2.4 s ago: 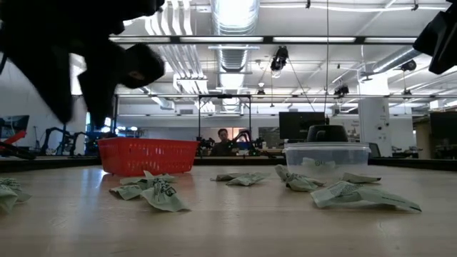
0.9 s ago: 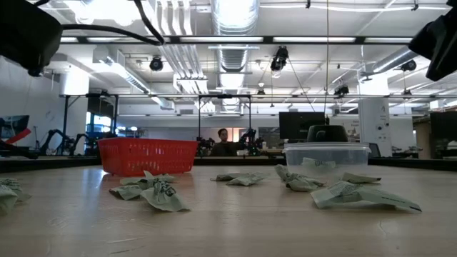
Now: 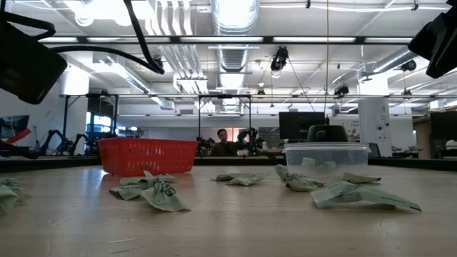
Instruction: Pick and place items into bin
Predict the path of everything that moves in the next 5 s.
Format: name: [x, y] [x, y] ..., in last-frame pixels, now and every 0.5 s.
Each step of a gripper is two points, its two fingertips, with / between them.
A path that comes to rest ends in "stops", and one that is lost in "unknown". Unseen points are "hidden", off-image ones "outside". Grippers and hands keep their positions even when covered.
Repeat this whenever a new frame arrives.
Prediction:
crumpled green packet: hidden hidden hidden hidden hidden hidden [30, 113] [79, 113] [129, 113] hidden hidden
robot's left gripper: outside outside outside outside outside outside [62, 82]/[62, 82] [141, 70]/[141, 70] [154, 103]/[154, 103] [157, 121]/[157, 121] [160, 112]/[159, 115]
robot's right gripper: [440, 70]/[434, 75] [441, 71]/[434, 75] [441, 74]/[434, 78] [441, 74]/[434, 78] [441, 74]/[434, 78] [434, 73]/[428, 77] [426, 64]/[421, 69] [424, 59]/[420, 65] [410, 48]/[407, 55] [409, 47]/[406, 54] [413, 48]/[409, 54]

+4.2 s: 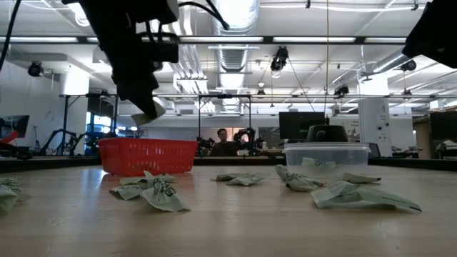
crumpled green packet: [360, 178] [360, 178] [360, 178] [360, 178] [360, 178] [360, 178] [359, 178] [358, 177] [353, 169] [340, 150] [327, 131]
robot's left gripper: [154, 113]/[154, 113] [159, 118]/[159, 121] [166, 88]/[166, 88] [165, 22]/[165, 12] [166, 24]/[167, 15] [169, 22]/[170, 12] stops
robot's right gripper: [410, 46]/[407, 53] [409, 47]/[406, 54] [405, 58]/[400, 62] [368, 107]/[360, 109] [368, 145]/[356, 143] [366, 174]/[352, 168] [362, 183]/[351, 177] [361, 183]/[357, 182] [349, 170]/[349, 170] [331, 111]/[331, 111] [324, 119]/[324, 119]

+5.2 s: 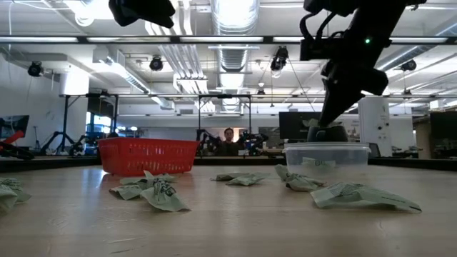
crumpled green packet: [321, 124] [323, 159] [323, 166] stops
crumpled green packet: [132, 189] [132, 189] [132, 189] [132, 189] [132, 189] [132, 189] [137, 182] [159, 147] [181, 112] [189, 81] [156, 97]
robot's left gripper: [171, 23]/[172, 14] [166, 40]/[165, 30] [138, 60]/[138, 49] [156, 84]/[139, 79] [158, 135]/[126, 138] [159, 168]/[119, 177] [150, 185]/[109, 192] [137, 185]/[123, 187] [166, 137]/[164, 138] [197, 68]/[197, 68] [150, 100]/[150, 100]
robot's right gripper: [323, 125]/[323, 124] [329, 125]/[327, 124] [356, 111]/[351, 112] [390, 127]/[382, 129] [414, 115]/[401, 121] [418, 109]/[404, 117] [419, 107]/[407, 115] [412, 108]/[403, 114] [412, 111]/[405, 116] [412, 112]/[405, 117] [404, 109]/[398, 113]

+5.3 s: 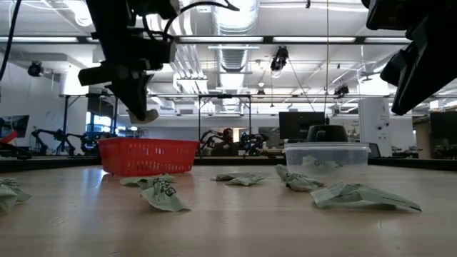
robot's left gripper: [143, 114]/[143, 114] [144, 113]/[141, 116] [152, 87]/[152, 88] [150, 52]/[151, 48] [156, 57]/[158, 52] [156, 53]/[157, 48] [154, 51]/[154, 47] [153, 51]/[153, 46] [154, 50]/[154, 44] stops
robot's right gripper: [403, 108]/[398, 112] [398, 107]/[393, 111] [373, 69]/[365, 77] [333, 78]/[321, 86] [367, 64]/[339, 85] [361, 124]/[330, 142] [369, 172]/[343, 179] [381, 195]/[356, 195] [379, 187]/[351, 188] [371, 188]/[345, 188] [371, 222]/[346, 214]

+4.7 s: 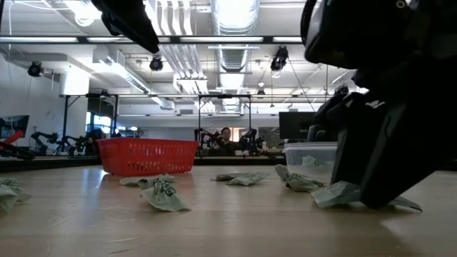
long green packet: [363, 196] [363, 196] [371, 154] [371, 120] [334, 115] [328, 123] [318, 168] stops
robot's left gripper: [156, 48]/[156, 43] [155, 48]/[156, 42] [156, 48]/[156, 42] [159, 45]/[160, 39] [165, 40]/[166, 34] [171, 35]/[171, 28] [170, 39]/[170, 32] [157, 91]/[158, 85] [149, 122]/[157, 116] [178, 108]/[188, 97] [167, 116]/[179, 106]
robot's right gripper: [373, 218]/[344, 211] [372, 222]/[356, 217] [383, 183]/[379, 182] [361, 114]/[359, 115] [327, 110]/[326, 109] [324, 125]/[324, 124] [326, 123]/[325, 121] [363, 73]/[359, 77] [448, 67]/[436, 73] outside outside

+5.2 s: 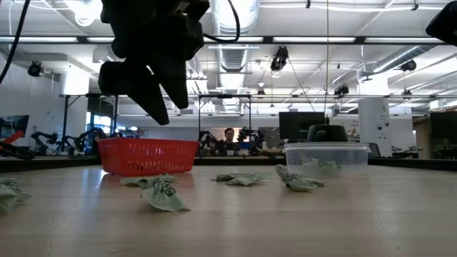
flat green packet: [147, 180] [147, 180] [147, 180] [147, 180] [147, 180] [147, 180] [147, 177] [149, 176] [171, 145] [164, 141] [157, 136]
robot's left gripper: [166, 120]/[182, 106] [162, 142]/[181, 136] [154, 159]/[170, 160] [159, 165]/[175, 168] [157, 176]/[171, 179] [158, 179]/[168, 181] [161, 179]/[166, 180] [165, 177]/[166, 177] [186, 144]/[186, 144] [181, 113]/[181, 114] [169, 128]/[169, 128]
robot's right gripper: outside outside outside outside outside/[456, 58] outside/[456, 59] outside/[450, 58] [450, 52]/[443, 57] [432, 51]/[427, 55] [418, 51]/[414, 55] [418, 49]/[414, 53]

